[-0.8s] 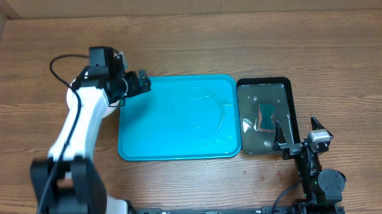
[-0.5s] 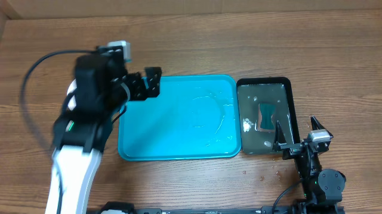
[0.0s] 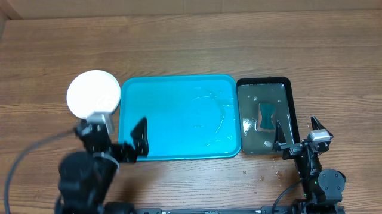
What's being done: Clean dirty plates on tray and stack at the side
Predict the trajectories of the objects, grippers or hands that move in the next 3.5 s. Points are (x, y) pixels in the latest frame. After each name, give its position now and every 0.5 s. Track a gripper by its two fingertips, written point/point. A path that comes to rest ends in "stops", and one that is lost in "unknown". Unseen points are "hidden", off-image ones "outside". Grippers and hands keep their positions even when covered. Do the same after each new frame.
robot's left gripper: (110, 120)/(143, 120) (86, 117)/(124, 119) (104, 119)/(135, 119) (108, 127)/(138, 124) stops

